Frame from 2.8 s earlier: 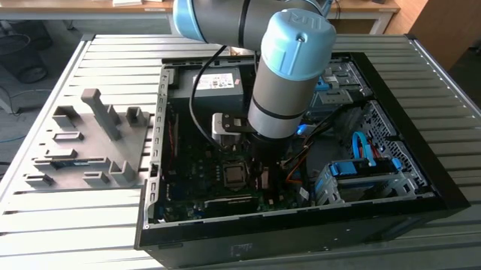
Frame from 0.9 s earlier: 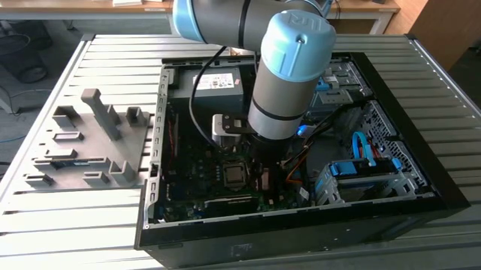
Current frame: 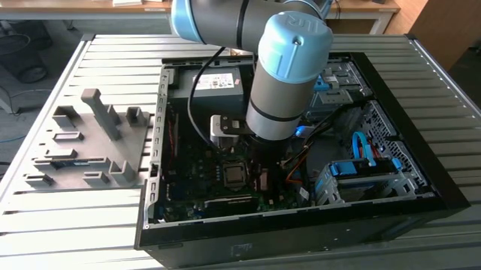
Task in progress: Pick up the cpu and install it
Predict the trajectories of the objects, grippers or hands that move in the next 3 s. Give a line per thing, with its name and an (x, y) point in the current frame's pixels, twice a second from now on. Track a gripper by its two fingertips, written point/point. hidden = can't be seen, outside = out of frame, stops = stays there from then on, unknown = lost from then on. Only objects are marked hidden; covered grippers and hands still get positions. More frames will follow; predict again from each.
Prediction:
gripper: (253, 185)/(253, 185) (253, 184)/(253, 184) (253, 181)/(253, 181) (253, 178)/(253, 178) (252, 172)/(252, 172) (252, 168)/(252, 168) (251, 165)/(251, 165)

